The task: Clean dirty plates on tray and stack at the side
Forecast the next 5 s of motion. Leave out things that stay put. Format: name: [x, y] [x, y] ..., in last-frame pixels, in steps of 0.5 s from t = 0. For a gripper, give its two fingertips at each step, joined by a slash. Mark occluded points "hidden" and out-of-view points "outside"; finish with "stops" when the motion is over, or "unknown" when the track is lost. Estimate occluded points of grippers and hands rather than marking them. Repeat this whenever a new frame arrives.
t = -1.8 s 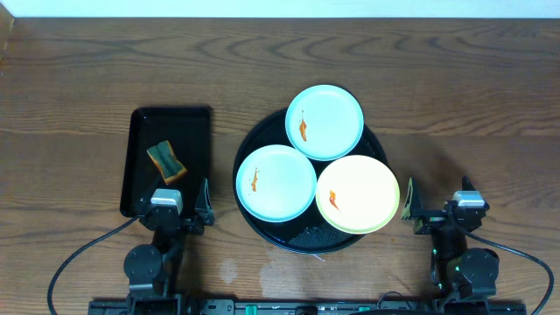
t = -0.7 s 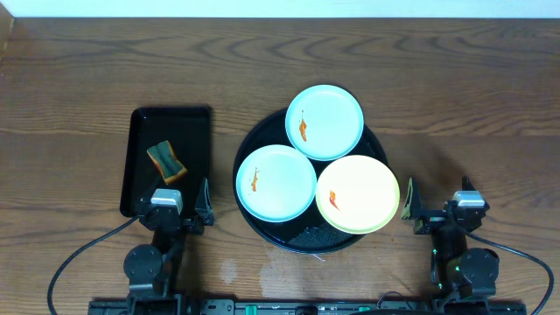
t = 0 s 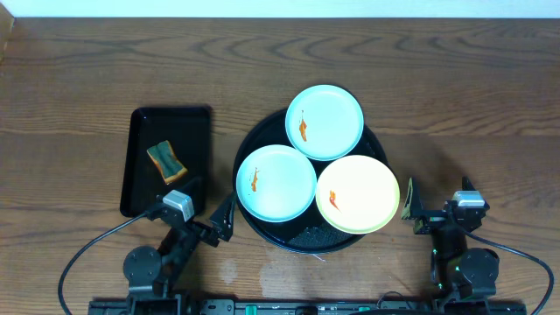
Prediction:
robot's left gripper: [200, 179]/[233, 192] [172, 156]/[216, 173] [157, 144]/[198, 140] [89, 154]/[129, 131] [130, 170]/[166, 144] [143, 171]/[176, 148] [149, 166]/[177, 149] [156, 176]/[177, 163] [165, 169]/[171, 166] [151, 172]/[179, 155] [160, 165]/[168, 160]

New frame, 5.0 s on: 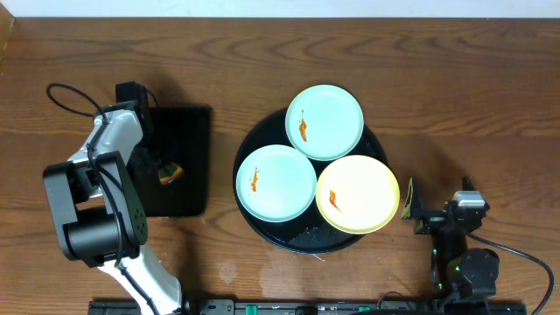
green and orange sponge: [165, 163] [147, 132] [138, 114] [150, 120] [149, 118] [133, 106] [138, 111] [142, 117] [150, 127] [159, 141] [164, 150]
robot's left gripper: [160, 165]/[168, 160] [153, 146]/[154, 145] [127, 109]/[129, 108] [137, 106]/[139, 105] [141, 115]/[143, 113] [133, 104]/[133, 102] [160, 136]/[160, 134] [140, 92]/[140, 90] [170, 147]/[170, 145] [132, 106]/[133, 103] [161, 142]/[162, 140]

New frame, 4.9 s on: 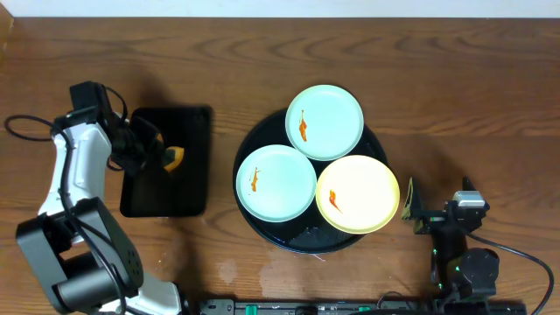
green and orange sponge: [166, 151] [157, 145] [147, 138] [159, 124] [225, 158] [266, 179] [269, 179] stops
robot's left gripper: [163, 150]/[164, 149] [127, 107]/[129, 105] [144, 135]/[145, 133] [155, 120]/[157, 119] [258, 162]/[260, 162] [274, 178]/[276, 178] [262, 178]/[287, 176] [218, 136]/[246, 127] [166, 153]/[205, 139] [161, 155]/[200, 141] [159, 156]/[199, 142]
robot's right gripper: [413, 179]/[461, 178] [413, 179]/[461, 178] [413, 179]/[461, 178] [413, 179]/[461, 178] [413, 179]/[461, 178] [413, 179]/[461, 178] [413, 179]/[461, 178] [413, 179]/[461, 178] [421, 177]/[471, 180] [420, 174]/[467, 164] [419, 162]/[475, 145]

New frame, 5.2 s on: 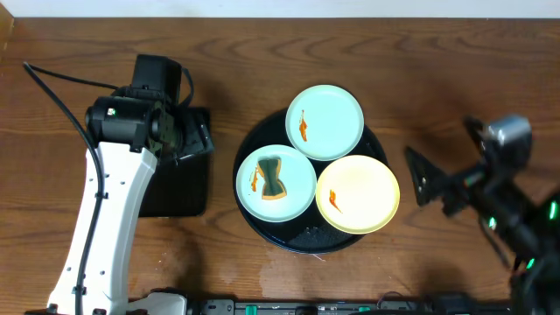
robot's left gripper: [159, 156]/[199, 142] [159, 157]/[199, 142] [159, 157]/[199, 143] [159, 157]/[199, 143] [159, 157]/[199, 143] [159, 157]/[199, 142] [162, 155]/[202, 141] [177, 157]/[214, 142] [207, 167]/[241, 155] [235, 174]/[262, 167] [243, 185]/[270, 175]
robot's right gripper: [405, 147]/[458, 121] [352, 118]/[389, 100] [304, 130]/[331, 122] [298, 165]/[319, 158] [301, 172]/[319, 166] [302, 174]/[315, 169] [305, 180]/[314, 177] [311, 177]/[311, 177] stops

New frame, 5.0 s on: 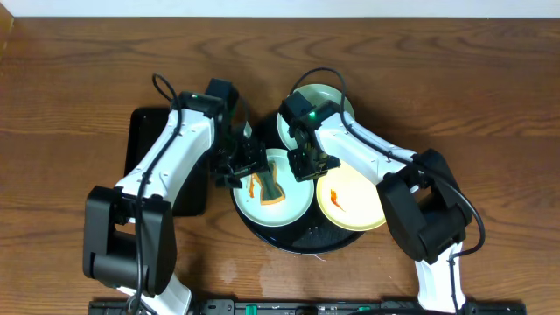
green and orange sponge: [268, 183] [268, 183] [268, 183] [268, 183] [269, 183] [268, 183] [271, 182] [269, 188] [249, 187] [258, 177] [261, 178]
robot's left gripper: [243, 185]/[270, 175] [250, 189]/[273, 180] [260, 187]/[284, 179] [256, 190]/[278, 182] [264, 189]/[277, 184] [267, 185]/[268, 184] [273, 178]/[275, 178] [266, 193]/[267, 193] [236, 193]/[237, 192] [256, 173]/[258, 172] [260, 180]/[262, 180]

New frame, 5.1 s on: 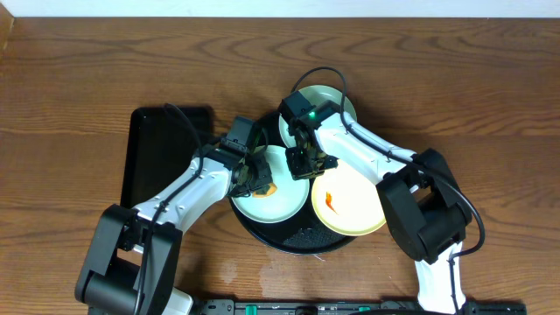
green and orange sponge: [262, 179] [245, 182] [261, 173] [256, 176] hidden hidden hidden hidden hidden hidden hidden
mint green plate: [270, 184] [270, 184] [270, 184] [270, 184] [268, 182] [275, 161] [285, 135] [279, 135] [273, 134] [314, 121] [398, 124]
robot's left gripper: [258, 181]/[260, 181] [236, 182]/[237, 182] [260, 168]/[262, 168] [255, 178]/[256, 177] [225, 174]/[226, 173] [168, 168]/[170, 167] [151, 175]/[153, 174] stops
robot's right gripper: [305, 175]/[305, 175] [305, 175]/[305, 175] [305, 175]/[305, 175] [305, 175]/[305, 175] [304, 175]/[304, 175] [306, 146]/[306, 146] [320, 110]/[320, 110] [298, 112]/[298, 112] [299, 112]/[299, 112] [339, 108]/[339, 108] [449, 114]/[449, 114]

